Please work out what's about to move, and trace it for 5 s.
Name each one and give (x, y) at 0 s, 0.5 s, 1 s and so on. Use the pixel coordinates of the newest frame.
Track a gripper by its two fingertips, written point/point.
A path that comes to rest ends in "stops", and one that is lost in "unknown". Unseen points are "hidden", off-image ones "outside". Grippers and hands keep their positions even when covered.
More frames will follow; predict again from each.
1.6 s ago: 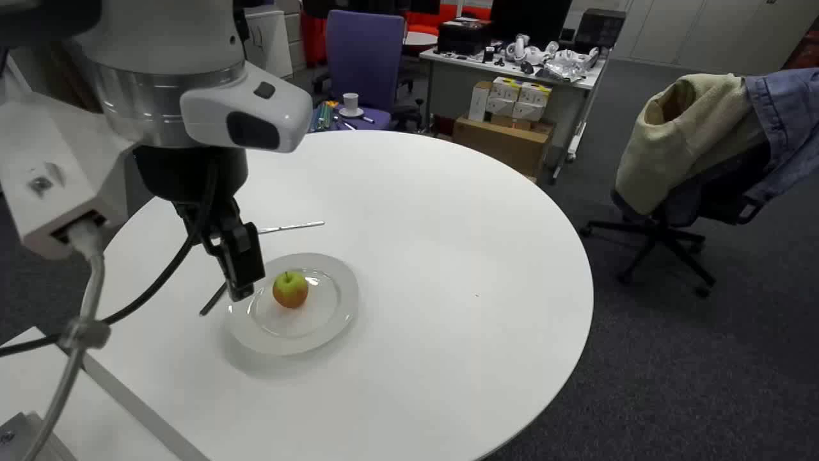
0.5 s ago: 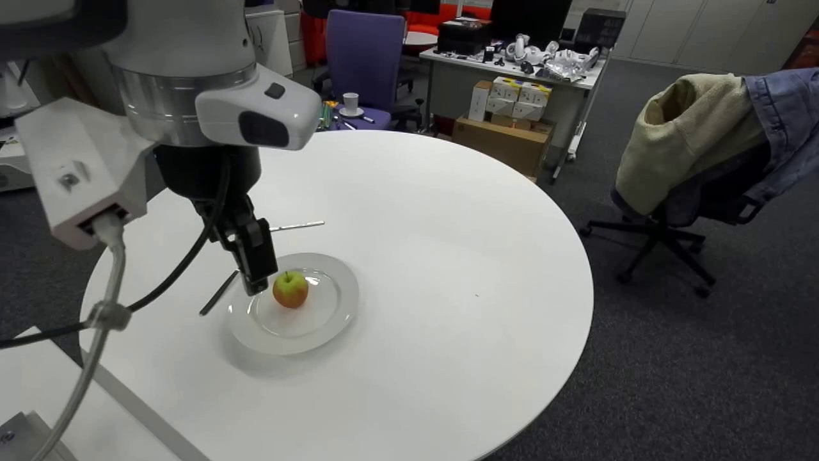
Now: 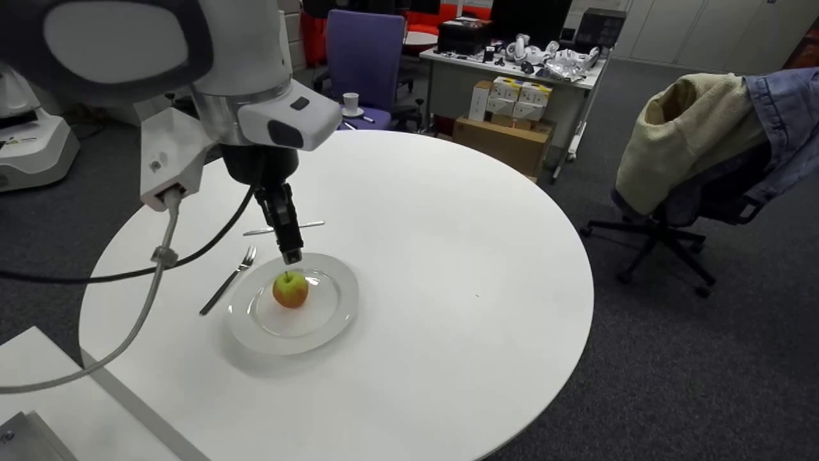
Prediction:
gripper: (296, 262)/(279, 221) (297, 251)/(281, 213) (295, 254)/(280, 215) (304, 229)/(290, 196) (296, 204)/(285, 173) (293, 200)/(282, 170) (290, 206)/(281, 175) (281, 212)/(274, 185) (279, 217)/(276, 193) (285, 227)/(286, 205) (290, 235)/(290, 214)

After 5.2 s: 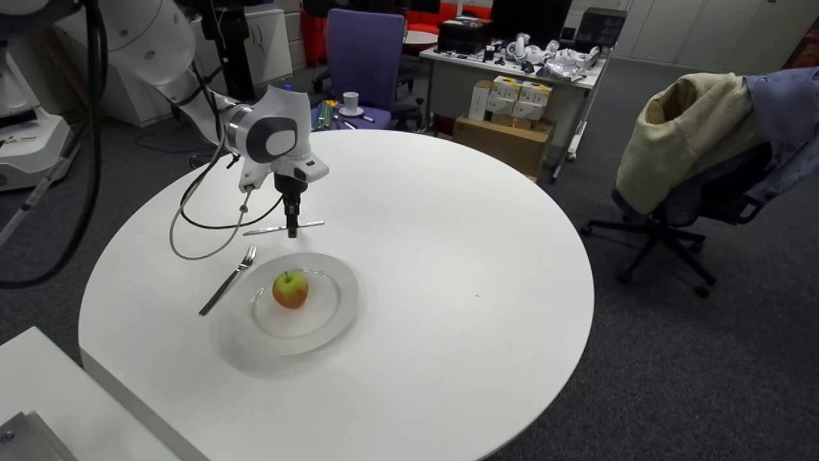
gripper: (294, 238)/(293, 218) (297, 239)/(295, 220) (299, 236)/(297, 218) (305, 239)/(304, 221) (307, 236)/(305, 218) (309, 229)/(308, 219) (311, 229)/(310, 219) (312, 227)/(311, 220) (312, 224)/(312, 222) (313, 225)/(313, 222) (319, 225)/(319, 223)

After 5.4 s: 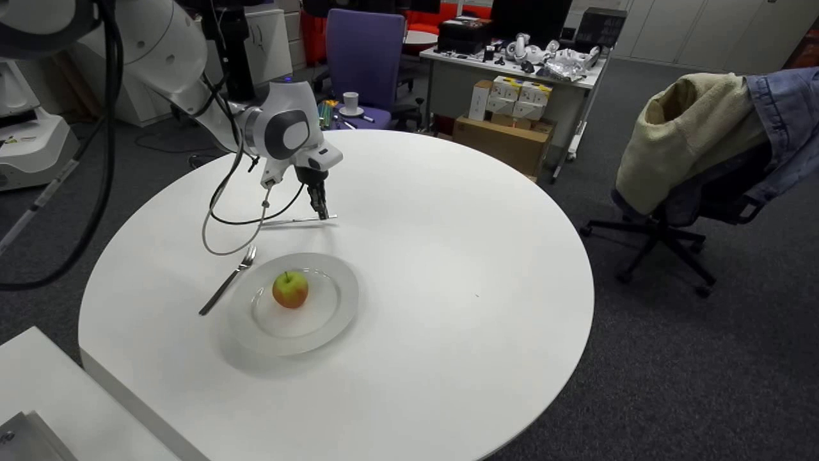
silver table knife: (297, 220) (306, 215) (316, 210) (329, 212) (340, 217) (354, 222) (355, 241) (355, 259) stops
gripper: (324, 220)/(324, 217) (333, 215)/(334, 213) (345, 215)/(346, 212) (355, 221)/(356, 218) (360, 233)/(363, 230) (368, 240)/(372, 237) (367, 247)/(372, 244) (360, 246)/(373, 238) (306, 214)/(327, 190) (277, 196)/(288, 168) (283, 213)/(280, 184)

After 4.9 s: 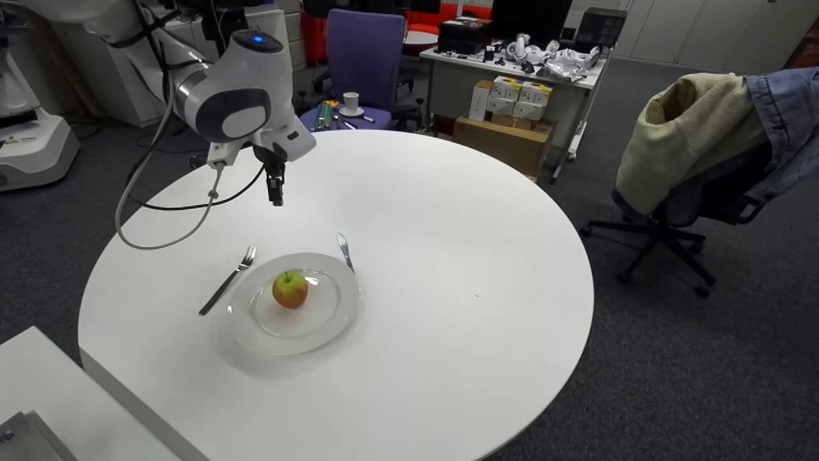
gripper: (280, 205)/(281, 176) (289, 236)/(277, 208) (308, 243)/(284, 226) (311, 248)/(287, 232) (344, 262)/(322, 250) (351, 259)/(326, 243) (351, 256)/(320, 240) (359, 254)/(327, 241) (359, 254)/(327, 241) (369, 250)/(334, 241) (375, 240)/(340, 234)

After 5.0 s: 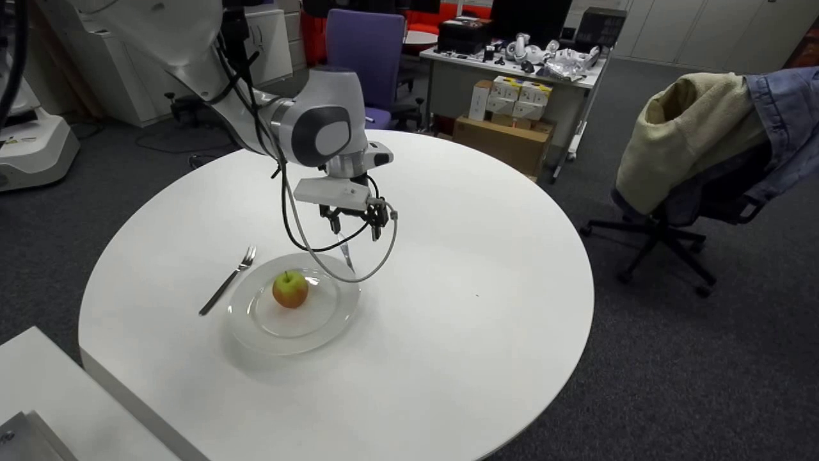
gripper: (375, 240)/(340, 234) (360, 249)/(323, 244) (361, 256)/(324, 253) (363, 257)/(326, 254) stops

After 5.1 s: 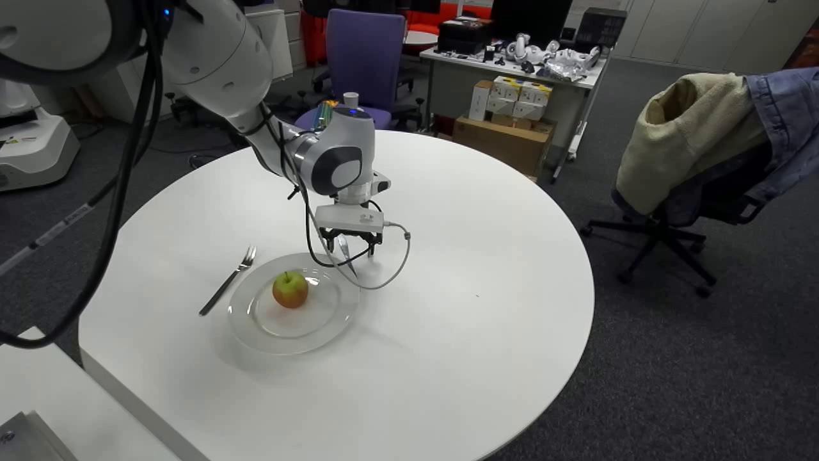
silver table knife: (349, 261) (349, 261) (349, 261) (349, 261) (349, 261) (349, 261) (356, 266) (363, 270) (369, 275) (377, 280) (386, 286)
gripper: (369, 256)/(334, 253) (394, 263)/(359, 258) (396, 257)/(361, 253) (376, 244)/(343, 241) (370, 247)/(336, 244) (370, 249)/(336, 246) (369, 256)/(350, 255) (376, 264)/(362, 263) (400, 278)/(379, 276) (407, 280)/(380, 277) (400, 283)/(393, 282)

